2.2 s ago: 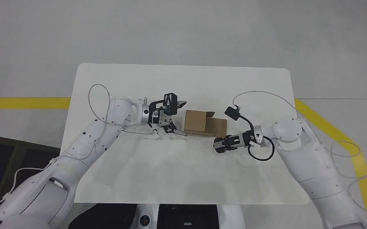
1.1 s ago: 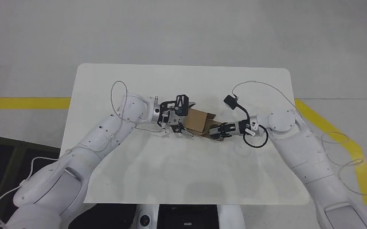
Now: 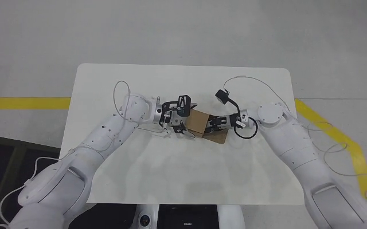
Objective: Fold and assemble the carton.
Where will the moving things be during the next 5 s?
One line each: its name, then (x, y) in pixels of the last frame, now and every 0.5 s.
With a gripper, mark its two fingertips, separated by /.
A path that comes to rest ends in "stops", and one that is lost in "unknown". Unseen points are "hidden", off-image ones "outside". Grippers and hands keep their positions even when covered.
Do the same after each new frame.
right gripper: (204, 124)/(206, 127) (212, 125)/(214, 127) (222, 116)/(224, 118) (214, 118)/(216, 120) (211, 122)/(213, 125) (213, 125)/(215, 127) (211, 128)/(213, 130) (212, 128)/(214, 130) (216, 127)/(218, 129) (212, 132)/(214, 134) (206, 129)/(209, 131)

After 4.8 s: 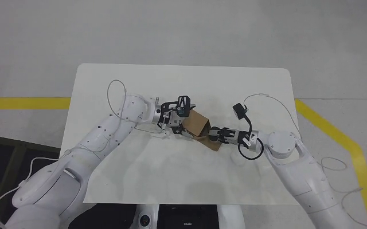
brown cardboard carton: (201, 128) (204, 123) (204, 123) (200, 120) (198, 119) (195, 118) (195, 118) (196, 119) stops
left gripper: (196, 105)/(193, 137) (196, 105)/(193, 138) (194, 105)/(192, 138) (191, 102)/(190, 135) (189, 100)/(188, 133) (186, 98)/(187, 131) (187, 98)/(187, 131) stops
right gripper: (208, 132)/(210, 134) (204, 124)/(206, 126) (202, 122)/(204, 125) (203, 120)/(204, 122) (202, 118)/(204, 120) (201, 116)/(202, 119) (198, 116)/(200, 118) (195, 117)/(198, 119) (206, 114)/(207, 116) (216, 120)/(219, 125) (219, 127)/(223, 132)

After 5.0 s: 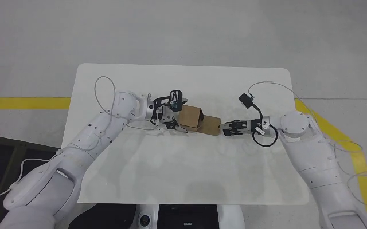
left gripper: (188, 100)/(188, 132) (188, 100)/(187, 132) (187, 101)/(186, 133) (186, 102)/(186, 134) (186, 103)/(186, 135) (186, 104)/(186, 136) (186, 105)/(185, 137) (187, 106)/(185, 138) stops
right gripper: (219, 127)/(223, 132) (214, 126)/(218, 132) (210, 124)/(215, 131) (208, 121)/(213, 129) (204, 119)/(210, 126) (205, 117)/(211, 123) (208, 117)/(214, 123) (210, 119)/(216, 124) (210, 121)/(216, 126) (207, 123)/(213, 128) (202, 123)/(209, 127)

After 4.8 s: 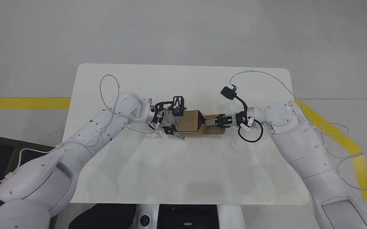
right gripper: (204, 123)/(210, 127) (200, 123)/(206, 127) (206, 119)/(212, 124) (208, 121)/(215, 125) (205, 122)/(211, 125) (209, 122)/(215, 125) (211, 120)/(217, 124) (213, 120)/(220, 127) (219, 125)/(224, 133) (217, 123)/(223, 131) (214, 120)/(221, 127)

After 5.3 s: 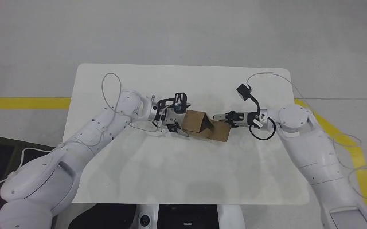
right gripper: (213, 117)/(220, 124) (214, 122)/(221, 129) (216, 127)/(222, 134) (217, 132)/(222, 139) (217, 128)/(222, 136) (217, 125)/(222, 132) (216, 123)/(221, 129) (210, 117)/(217, 123) (208, 120)/(215, 125) (213, 121)/(220, 126) (215, 126)/(221, 130)

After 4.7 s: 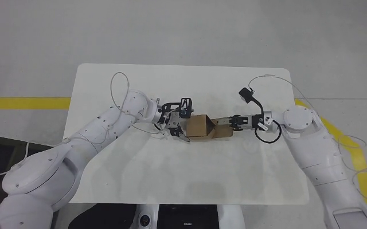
brown cardboard carton: (206, 127) (206, 127) (205, 126) (204, 126) (203, 124) (203, 124) (204, 124) (204, 125) (201, 125) (198, 127) (197, 128)
right gripper: (216, 121)/(222, 127) (214, 129)/(220, 132) (210, 127)/(217, 130) (207, 126)/(214, 129) (205, 124)/(212, 127) (211, 120)/(217, 125) (222, 116)/(226, 123) (223, 117)/(227, 125) (217, 120)/(221, 125) (211, 123)/(214, 127) (209, 127)/(212, 131)

